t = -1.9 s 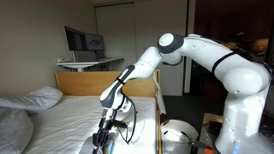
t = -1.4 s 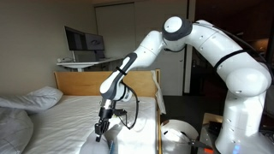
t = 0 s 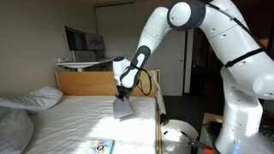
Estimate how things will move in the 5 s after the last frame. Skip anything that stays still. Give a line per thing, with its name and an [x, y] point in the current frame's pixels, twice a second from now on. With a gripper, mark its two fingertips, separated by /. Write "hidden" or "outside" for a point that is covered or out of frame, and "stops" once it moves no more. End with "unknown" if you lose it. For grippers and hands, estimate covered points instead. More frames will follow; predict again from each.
grey cloth: [123, 107] [134, 102] [136, 103] [139, 103] [146, 101] [155, 98] [166, 94] [175, 93] [178, 90] [179, 87] [175, 89]
gripper: [124, 99]/[123, 101] [134, 97]/[133, 98] [136, 97]/[135, 98] [139, 99]/[137, 100] [146, 97]/[145, 98] [155, 96]/[154, 97] [165, 92]/[163, 93] [173, 91]/[172, 92] [175, 88]/[174, 89] [175, 85]/[174, 86] [173, 87]/[172, 88]

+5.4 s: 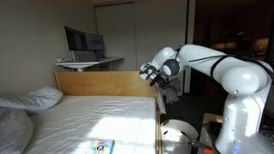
grey cloth: [173, 91] [175, 89] [176, 107] [177, 127] [177, 136] stops
gripper: [170, 88]/[170, 89] [173, 87]/[172, 87] [174, 86]/[173, 87] [176, 83]/[172, 87] [174, 83]/[169, 88] [165, 88]/[158, 92] [153, 92]/[145, 97] [143, 96]/[135, 101] [137, 99]/[129, 103] [127, 103]/[122, 108] [127, 103]/[121, 108]

